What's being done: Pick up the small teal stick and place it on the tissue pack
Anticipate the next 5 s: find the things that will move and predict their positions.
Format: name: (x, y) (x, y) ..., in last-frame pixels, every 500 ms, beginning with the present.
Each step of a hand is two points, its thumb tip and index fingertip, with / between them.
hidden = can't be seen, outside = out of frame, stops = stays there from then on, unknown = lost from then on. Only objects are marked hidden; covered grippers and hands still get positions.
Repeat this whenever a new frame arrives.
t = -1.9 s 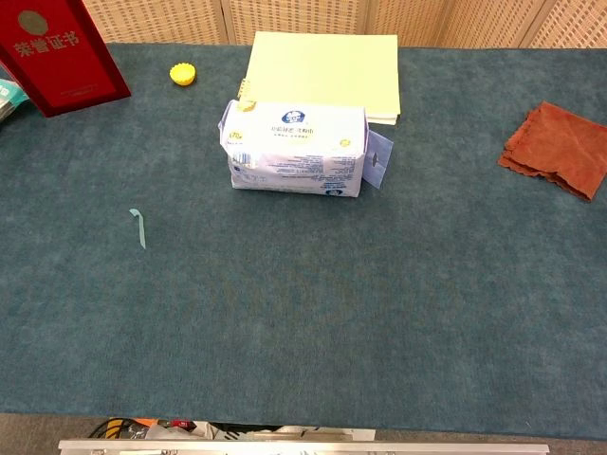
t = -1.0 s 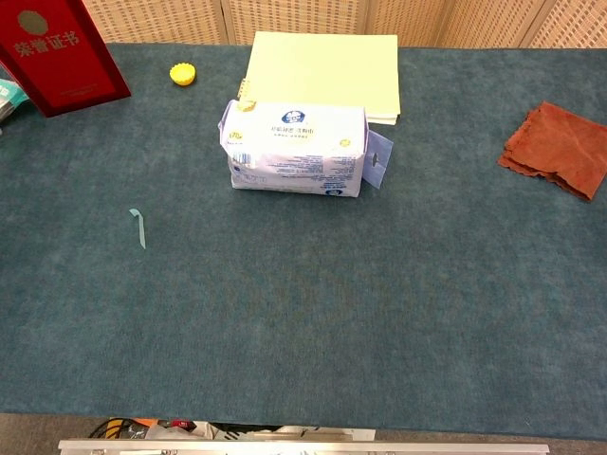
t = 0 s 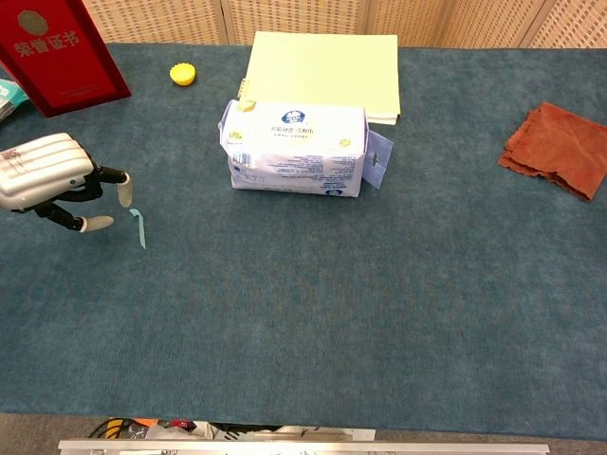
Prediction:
small teal stick: (140, 227) (140, 227) (140, 227) (140, 227) (140, 227) (140, 227) (141, 229) (139, 226) (126, 189) (141, 152) (178, 136)
silver robot hand: (112, 220)/(126, 205) (125, 232)/(140, 219) (127, 236)/(141, 224) (129, 239)/(143, 228) (134, 243)/(149, 231) (140, 244)/(145, 234) (147, 240)/(148, 236) (146, 238)/(147, 234) (133, 201)/(135, 197) (148, 164)/(150, 159) (184, 146)/(187, 142)

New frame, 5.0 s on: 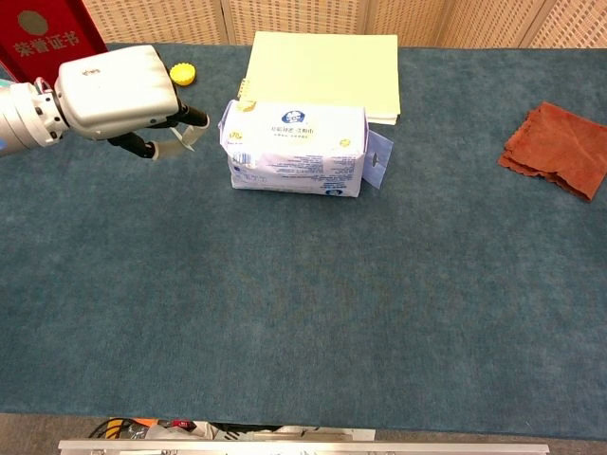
small teal stick: (178, 136) (212, 124) (244, 133) (261, 136) stops
silver robot hand: (184, 146)/(187, 142) (219, 134)/(222, 130) (250, 142)/(253, 138) (266, 144)/(269, 141) (257, 136)/(282, 129) (238, 135)/(262, 127) (223, 133)/(248, 124) (218, 130)/(242, 122) (221, 128)/(244, 121) (226, 132)/(250, 125) (229, 135)/(253, 124)

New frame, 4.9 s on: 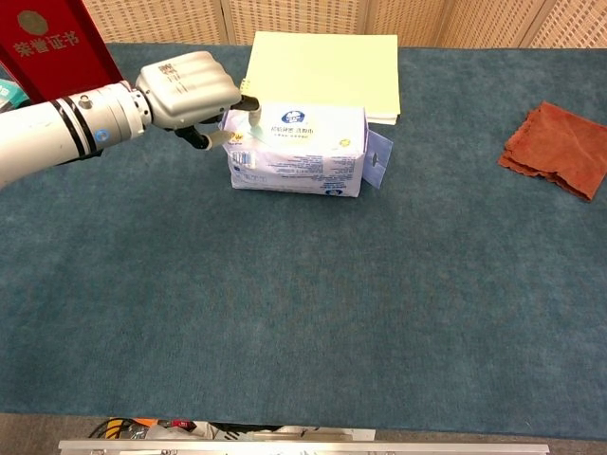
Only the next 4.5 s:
silver robot hand: (230, 135)/(253, 124) (228, 136)/(250, 125) (217, 132)/(240, 121) (217, 136)/(241, 126) (218, 136)/(242, 126) (230, 140)/(251, 131) (163, 113)/(187, 89) (122, 97)/(148, 64) outside outside

